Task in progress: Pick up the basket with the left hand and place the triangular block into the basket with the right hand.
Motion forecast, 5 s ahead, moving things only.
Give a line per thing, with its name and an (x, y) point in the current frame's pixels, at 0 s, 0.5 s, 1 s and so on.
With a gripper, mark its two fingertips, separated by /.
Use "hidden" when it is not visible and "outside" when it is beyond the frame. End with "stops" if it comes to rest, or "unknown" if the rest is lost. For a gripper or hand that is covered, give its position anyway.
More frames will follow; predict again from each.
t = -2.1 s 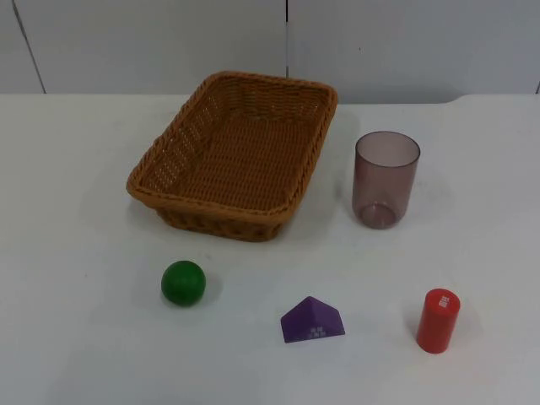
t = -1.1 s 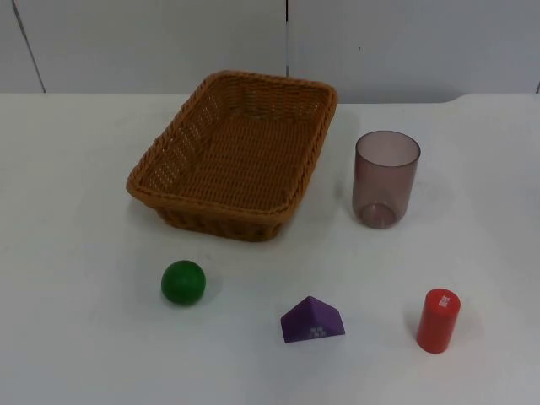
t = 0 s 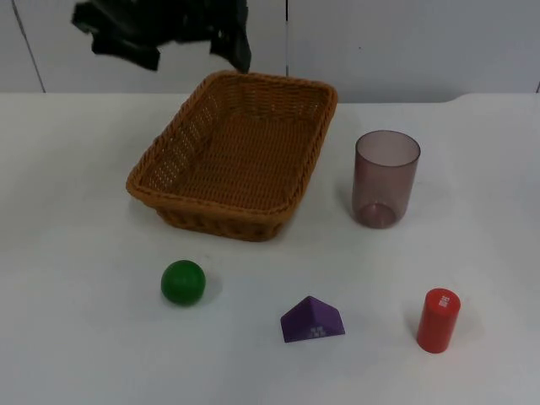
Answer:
brown wicker basket: (234, 157) (234, 157) (234, 157) (234, 157) (235, 156) (234, 153) (216, 132) (162, 113) (122, 74) (128, 72) (129, 72)
robot's left gripper: (169, 68)/(240, 68) (161, 106)/(224, 114) (168, 133)/(224, 143) (160, 151)/(212, 156) (166, 173)/(192, 177) (169, 159)/(178, 159) (157, 127)/(166, 125) (69, 124)/(81, 120) (26, 115)/(38, 109) stops
robot's right gripper: outside outside outside outside outside outside outside outside outside (429, 283)/(439, 206) (385, 338)/(378, 263)

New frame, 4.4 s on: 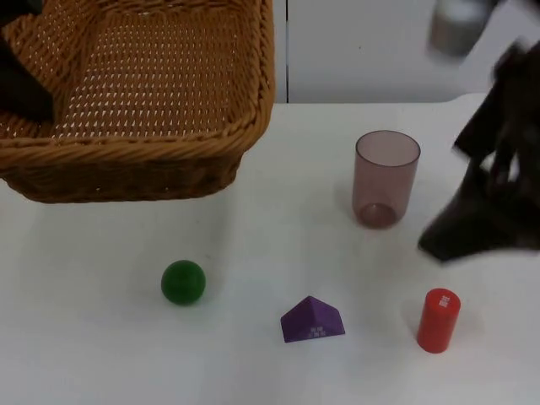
purple triangular block: (312, 321) (312, 321) (312, 321) (311, 319) (310, 317) (310, 315) (333, 291) (400, 252) (447, 192) hidden hidden
robot's left gripper: (30, 114)/(41, 108) (30, 114)/(42, 108) (31, 113)/(43, 107) (31, 113)/(43, 107) (31, 113)/(43, 107) (31, 113)/(43, 107) (31, 113)/(43, 107) (31, 113)/(43, 107) (32, 112)/(44, 106) (38, 120)/(50, 114) (38, 120)/(50, 114)
robot's right gripper: (440, 254)/(458, 180) (391, 321)/(386, 247) (343, 349)/(336, 275) (323, 351)/(315, 284) (322, 349)/(317, 299) (316, 328)/(315, 305) (328, 294)/(333, 272) (395, 274)/(400, 249) (480, 115)/(491, 87) outside outside

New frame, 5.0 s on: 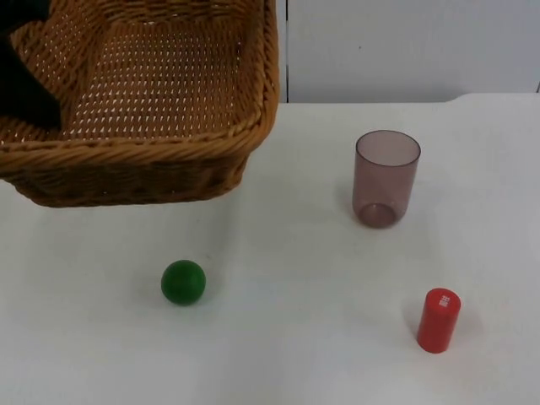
brown wicker basket: (136, 78) (136, 77) (136, 78) (136, 78) (136, 78) (136, 77) (231, 141) (272, 175) (272, 177) (272, 179) (270, 182)
purple triangular block: hidden (181, 25) (175, 57) (174, 57) (174, 56) (174, 55) (258, 121) (277, 157) (280, 161) (282, 165) (281, 168)
translucent pink cup: (385, 179) (385, 179) (385, 179) (385, 179) (385, 179) (385, 179) (385, 179) (385, 179) (398, 180) (411, 180) (421, 177)
robot's left gripper: (38, 120)/(50, 114) (38, 119)/(49, 114) (38, 119)/(49, 114) (38, 119)/(49, 114) (38, 119)/(49, 114) (38, 120)/(49, 114) (149, 178)/(159, 173) (195, 208)/(204, 204) (216, 196)/(225, 193) (209, 211)/(217, 207) (196, 184)/(205, 181)
robot's right gripper: outside (161, 18)/(186, 5) (136, 33)/outside outside outside outside outside outside outside outside outside

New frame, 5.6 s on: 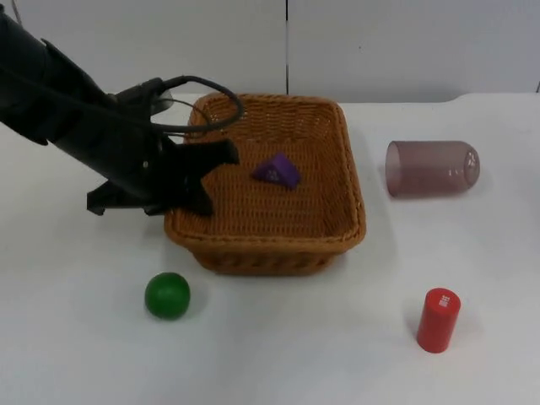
purple triangular block: (276, 171) (283, 166) stops
translucent pink cup: (431, 169) (425, 155) (427, 158) (430, 165) (433, 172) (435, 180) (430, 168) (427, 159) (429, 164) (433, 173) (436, 179)
green ball: (167, 295) (167, 289) (190, 275) (185, 277) (180, 280) (175, 282) (170, 301) (192, 283) (185, 299) (186, 291) (175, 292)
robot's left gripper: (199, 212)/(207, 209) (196, 196)/(224, 184) (191, 178)/(253, 151) (77, 115)/(160, 108) outside outside outside stops

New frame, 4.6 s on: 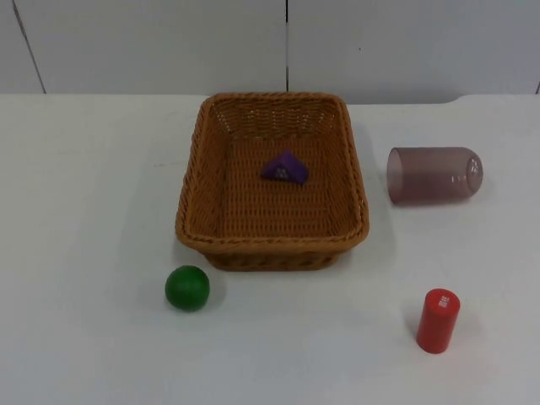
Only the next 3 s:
translucent pink cup: (434, 175) (436, 180) (435, 175) (431, 167) (429, 164) (431, 169) (433, 174)
green ball: (187, 288) (172, 293) (180, 290) (179, 296) (179, 297) (181, 293) (182, 289)

